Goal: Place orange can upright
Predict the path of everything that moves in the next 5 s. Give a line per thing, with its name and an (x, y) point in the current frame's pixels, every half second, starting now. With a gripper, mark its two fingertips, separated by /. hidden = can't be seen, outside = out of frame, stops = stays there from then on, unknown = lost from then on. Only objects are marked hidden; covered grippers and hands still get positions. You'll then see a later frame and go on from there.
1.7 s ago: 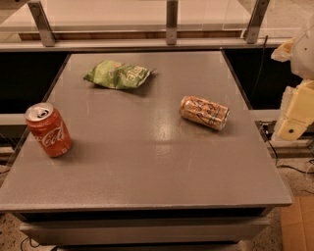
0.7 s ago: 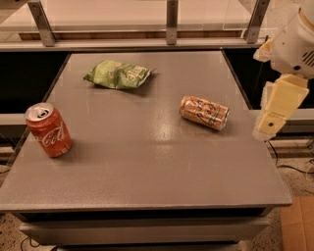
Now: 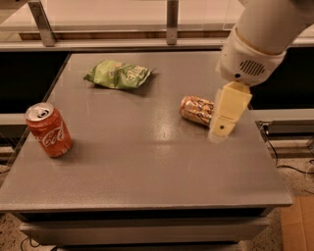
orange can: (204, 113) (204, 113) (204, 113) (204, 113) (204, 113) (204, 113) (204, 113) (204, 113) (206, 110) (205, 106) (203, 101)
robot gripper: (216, 139)/(221, 107) (192, 144)/(198, 111) (182, 144)/(188, 112) (178, 141)/(185, 111) (178, 138)/(186, 109) (182, 135)/(190, 107) (186, 133)/(195, 105) (190, 130)/(198, 106) (194, 123)/(199, 106) (193, 119)/(198, 102) (191, 112)/(195, 97)

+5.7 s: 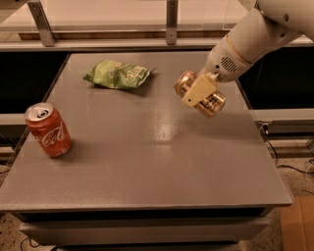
orange can: (200, 94) (197, 94) (195, 93) (192, 92) (189, 89) (188, 88) (188, 90) (189, 91) (190, 90) (191, 89) (193, 91)
robot gripper: (186, 103)/(190, 88) (184, 102)/(188, 87) (182, 100)/(186, 86) (179, 98)/(183, 84) (177, 95)/(181, 81) (176, 94)/(180, 80) (177, 96)/(181, 81) (179, 96)/(182, 82) (181, 95)/(184, 80) (182, 94)/(185, 80) (184, 96)/(186, 82)

